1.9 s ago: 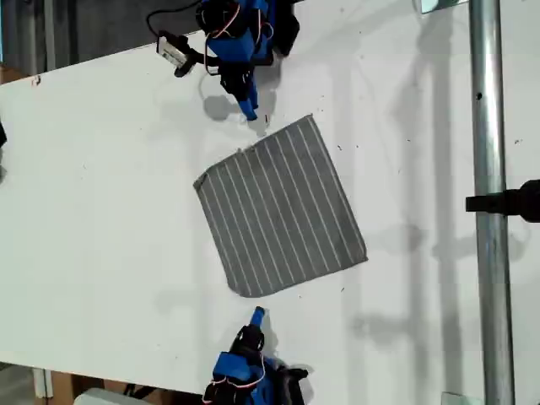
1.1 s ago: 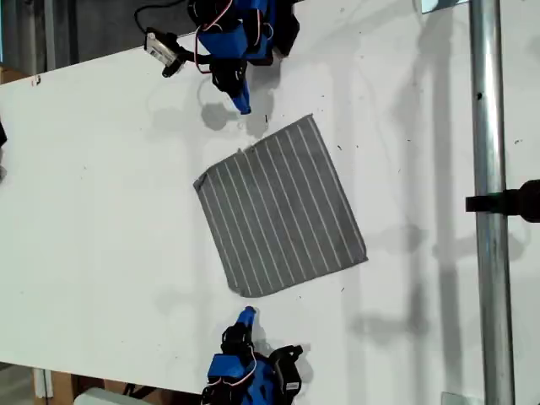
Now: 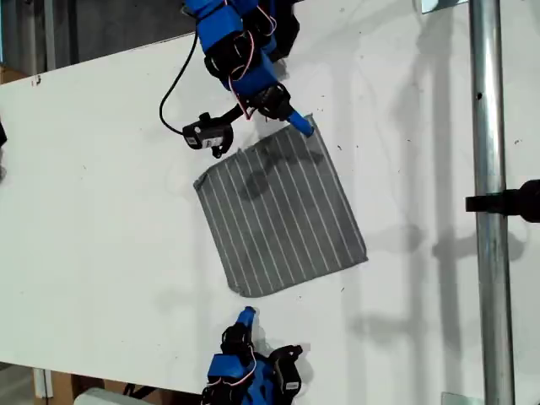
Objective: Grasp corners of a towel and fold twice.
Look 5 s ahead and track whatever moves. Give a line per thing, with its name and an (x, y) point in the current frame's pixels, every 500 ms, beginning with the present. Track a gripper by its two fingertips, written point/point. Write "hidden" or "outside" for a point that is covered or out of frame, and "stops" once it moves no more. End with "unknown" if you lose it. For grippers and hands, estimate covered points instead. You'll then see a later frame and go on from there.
robot's left gripper: (251, 309)/(251, 309) (251, 309)/(251, 309) (251, 309)/(251, 309) (251, 309)/(251, 309) (254, 307)/(254, 307) (297, 280)/(297, 280) (320, 265)/(326, 258) (329, 263)/(342, 248) (341, 253)/(355, 239) (339, 244)/(348, 232) (336, 247)/(336, 247)
robot's right gripper: (286, 122)/(268, 108) (295, 122)/(278, 108) (301, 127)/(285, 114) (301, 130)/(300, 129) stops

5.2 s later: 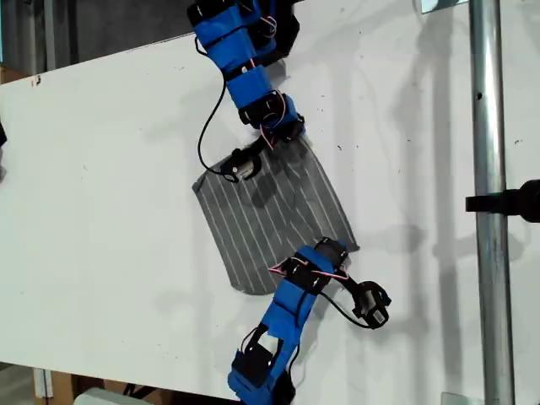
gray striped towel: (273, 210) (277, 211) (284, 213) (265, 218) (250, 223) (241, 226) (243, 228) stops
robot's left gripper: (335, 248)/(335, 248) (337, 255)/(338, 255) (335, 262)/(335, 262) (276, 270)/(276, 270) (237, 284)/(237, 284) (240, 286)/(240, 286) (261, 283)/(261, 283) (256, 295)/(262, 279) (248, 307)/(248, 301) (253, 303)/(253, 303) (252, 303)/(252, 303)
robot's right gripper: (297, 130)/(297, 130) (303, 135)/(303, 135) (307, 137)/(307, 137) (250, 156)/(250, 155) (205, 186)/(204, 186) (201, 186)/(201, 185) (238, 171)/(238, 171) (233, 158)/(217, 136) (209, 120)/(205, 90) (216, 136)/(213, 109) (225, 170)/(219, 146)

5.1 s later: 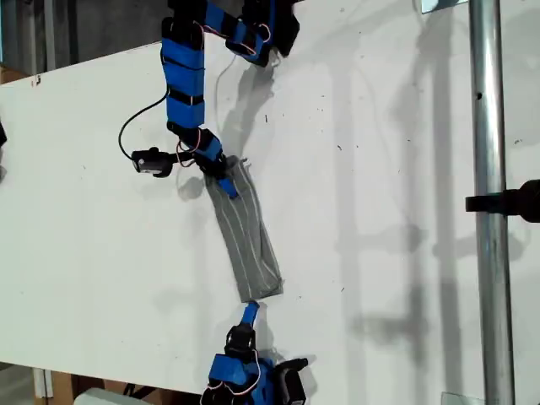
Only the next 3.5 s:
gray striped towel: (245, 230) (245, 197) (248, 176) (255, 193) (255, 199) stops
robot's right gripper: (224, 173)/(219, 150) (223, 155)/(223, 155) (226, 112)/(227, 111) (230, 185)/(230, 184) (241, 219)/(235, 206) (191, 184)/(190, 177) (226, 113)/(227, 109) (237, 106)/(237, 105)

